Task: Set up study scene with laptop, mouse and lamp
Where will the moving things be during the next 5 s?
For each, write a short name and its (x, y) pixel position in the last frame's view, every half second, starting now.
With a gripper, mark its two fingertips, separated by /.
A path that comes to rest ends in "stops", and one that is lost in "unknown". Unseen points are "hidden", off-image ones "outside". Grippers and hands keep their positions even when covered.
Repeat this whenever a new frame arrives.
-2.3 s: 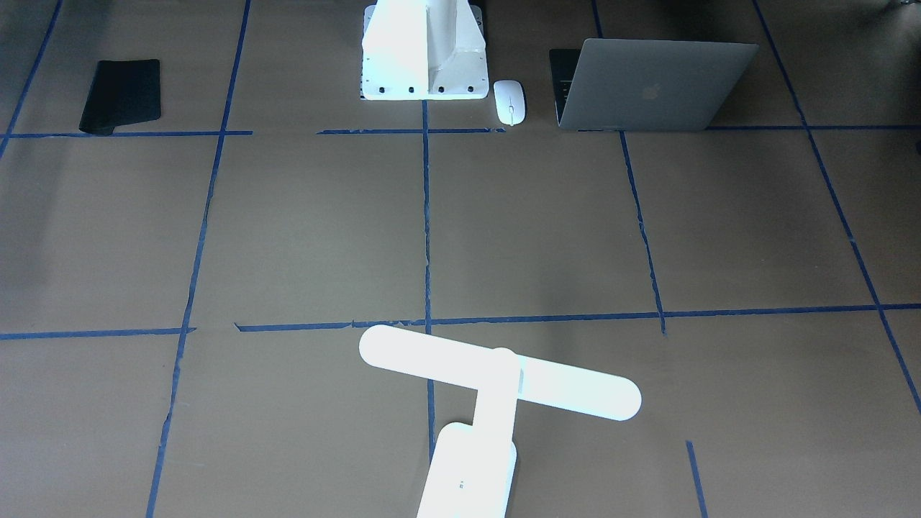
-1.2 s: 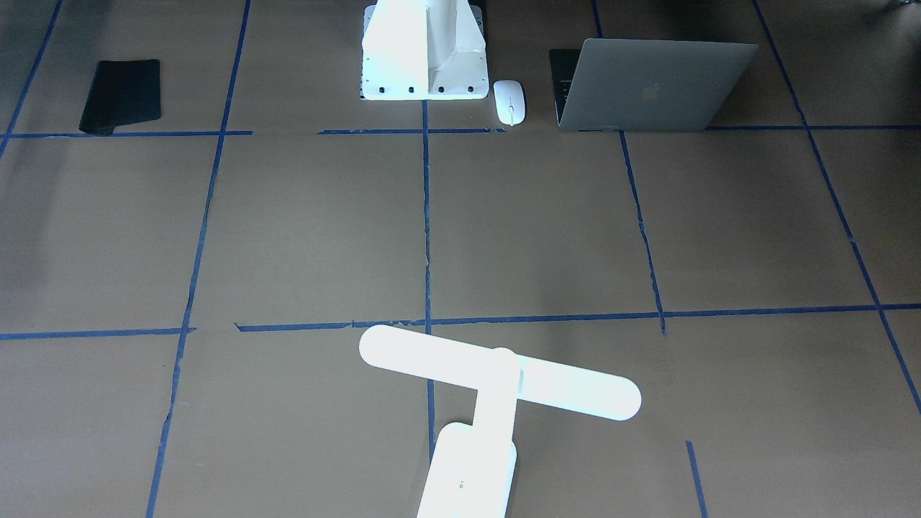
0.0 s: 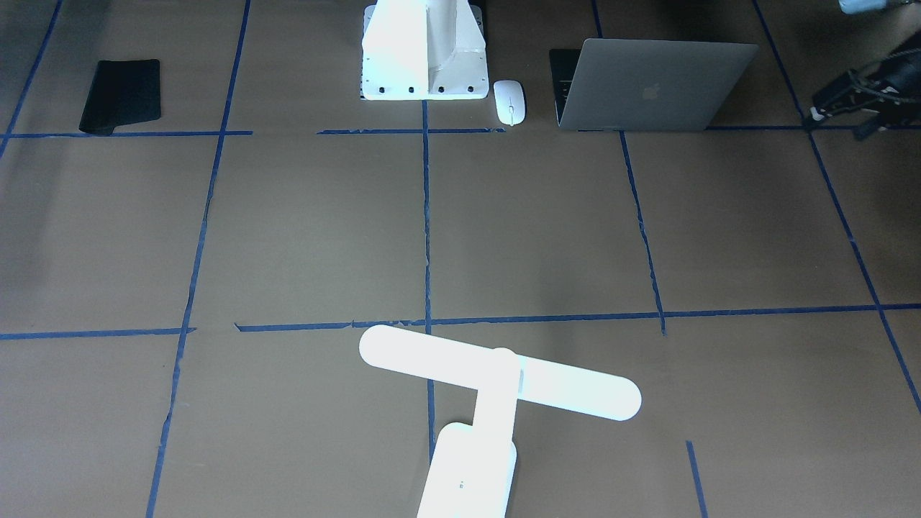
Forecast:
grey open laptop: (649, 85) (649, 85) (649, 85) (649, 85) (649, 85) (651, 84) (656, 94) (666, 118) (675, 142) (657, 173) (579, 217)
robot's left gripper: (854, 137)/(806, 129) (766, 67)/(727, 75) (716, 34)/(686, 58) (676, 30)/(658, 64) (667, 30)/(657, 66) (668, 47)/(665, 67) (674, 58)/(674, 60) (709, 63)/(709, 65) (712, 86)/(712, 88) (684, 153)/(684, 155) (616, 221)/(616, 223)

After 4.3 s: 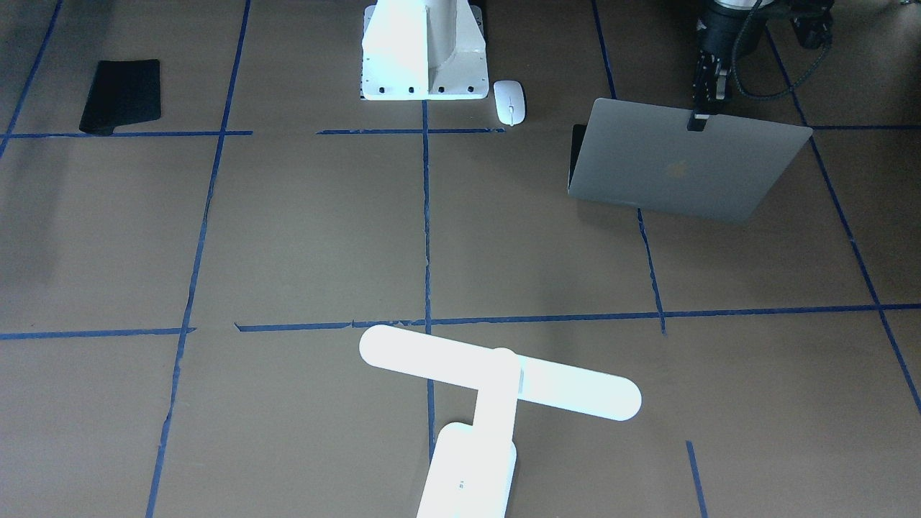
grey open laptop: (682, 158) (603, 203) (525, 248) (480, 267) (462, 267) (443, 266) (433, 266) stops
robot's left gripper: (696, 126)/(696, 128) (643, 203)/(643, 206) (540, 243)/(541, 246) (459, 241)/(460, 244) (439, 249)/(439, 251) (434, 251)/(434, 253) (435, 248)/(435, 257) (448, 207)/(439, 250) (492, 157)/(473, 193) (522, 119)/(493, 144) (541, 118)/(507, 141)
robot's right gripper: outside outside outside outside outside outside outside outside outside (39, 143)/outside (98, 134)/(54, 134)

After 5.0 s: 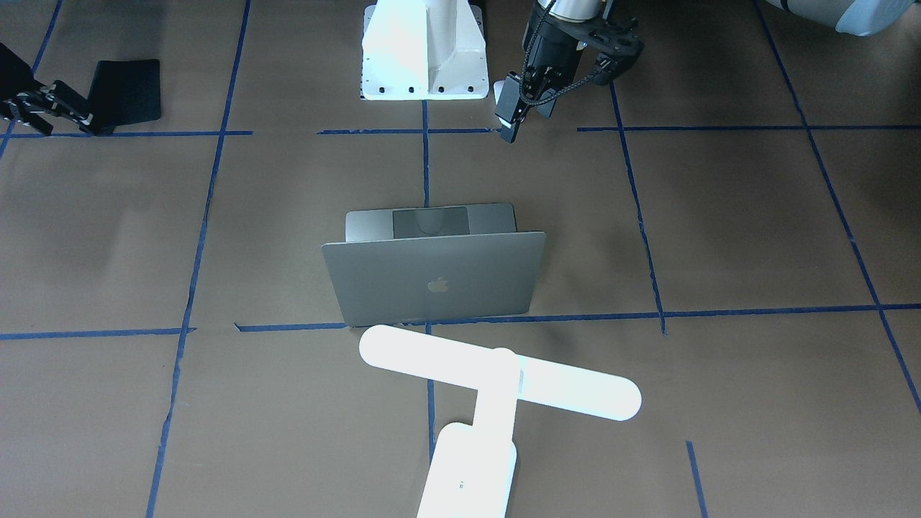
black mouse pad: (122, 95) (122, 95) (122, 95) (122, 95) (138, 103) (156, 111) (174, 120) (215, 171) (264, 236) (282, 266) (290, 274)
robot's left gripper: (541, 118)/(507, 141) (537, 116)/(502, 138) (534, 114)/(500, 136) (535, 113)/(500, 135) (535, 111)/(500, 132) (536, 103)/(500, 123) (547, 92)/(512, 111) (565, 92)/(531, 112) (576, 80)/(536, 96) (571, 69)/(527, 79) (563, 70)/(519, 77)
robot's right gripper: (100, 134)/(56, 133) (107, 133)/(65, 129) (94, 126)/(56, 125) (104, 119)/(67, 119) (105, 118)/(79, 118) (99, 120)/(95, 120) (132, 135)/(132, 136) (189, 189)/(188, 189) (225, 253)/(225, 253) (248, 290)/(247, 290) (254, 296)/(254, 296)

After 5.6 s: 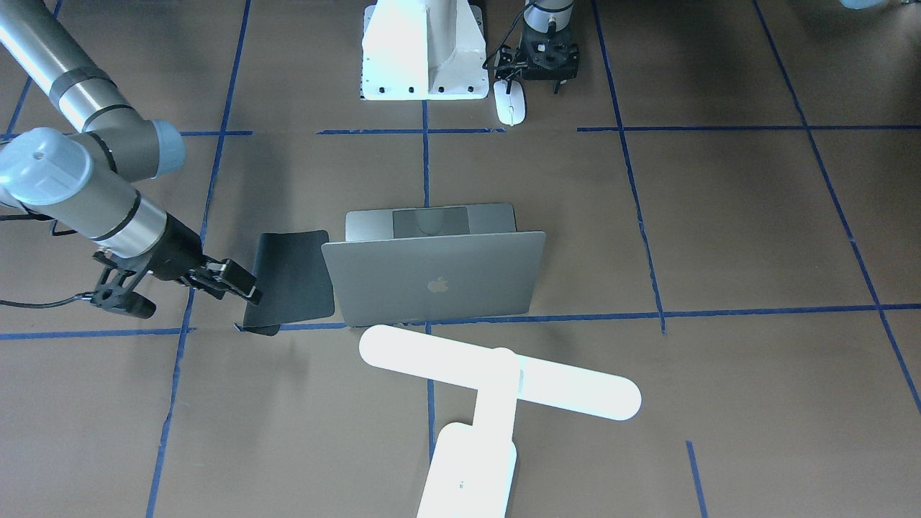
white computer mouse: (509, 102) (509, 102) (509, 102) (510, 102) (512, 102) (510, 103) (476, 119) (434, 140) (391, 166) (346, 202) (301, 239)
robot's left gripper: (552, 93)/(509, 93) (540, 101)/(498, 100) (529, 104)/(487, 103) (532, 108)/(490, 108) (528, 112)/(495, 112) (523, 113)/(497, 113) (505, 123)/(478, 121) (462, 144)/(432, 140) (401, 176)/(369, 172) (337, 212)/(304, 208) (306, 249)/(273, 245)
robot's right gripper: (257, 300)/(228, 296) (229, 299)/(189, 292) (224, 298)/(185, 291) (224, 299)/(185, 291) (225, 299)/(186, 292) (226, 297)/(187, 290) (213, 293)/(174, 287) (140, 296)/(106, 286) (63, 291)/(29, 282) (11, 283)/outside (12, 280)/outside

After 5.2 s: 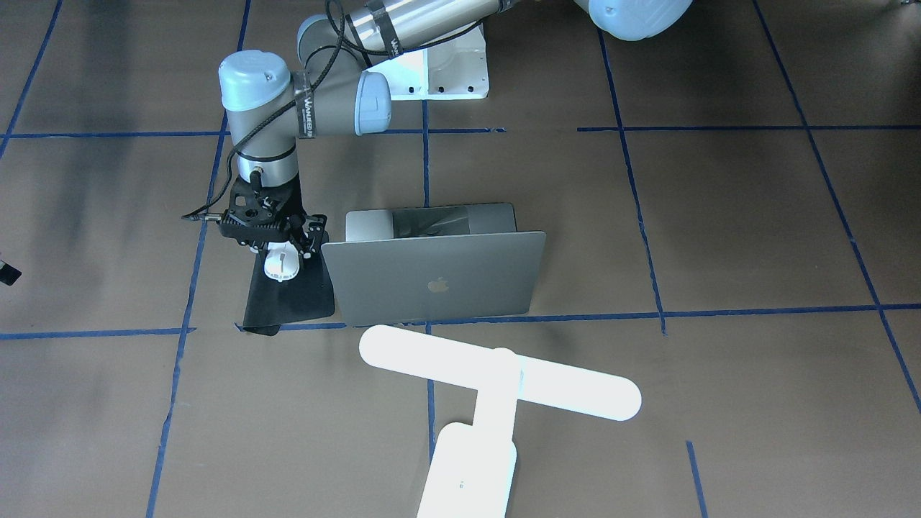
white computer mouse: (282, 255) (280, 261) (278, 268) (277, 274) (280, 278) stops
robot's left gripper: (302, 265)/(268, 261) (312, 297)/(278, 294) (303, 293)/(269, 291) (292, 275)/(258, 273) (292, 278)/(258, 277) (301, 282)/(260, 280) (302, 277)/(247, 275) (287, 250)/(227, 243) (324, 214)/(262, 202) (413, 197)/(354, 182) (547, 199)/(491, 183)
robot's right gripper: (15, 280)/outside (20, 279)/outside (21, 278)/outside (21, 279)/outside (23, 279)/outside (24, 279)/outside (24, 279)/outside (23, 277)/outside (8, 274)/outside outside outside

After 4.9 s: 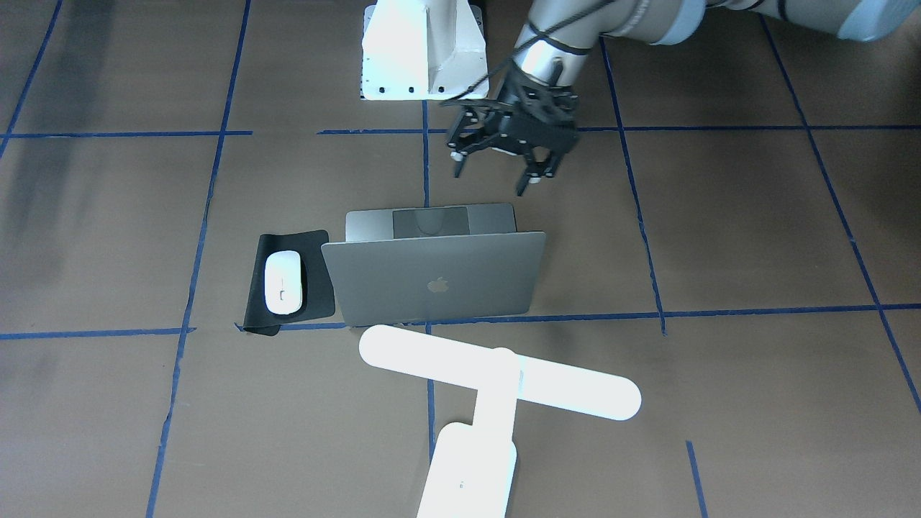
robot's left gripper: (511, 194)/(454, 178) (653, 218)/(595, 204) (821, 230)/(753, 216) outside/(900, 198) outside outside outside outside stops

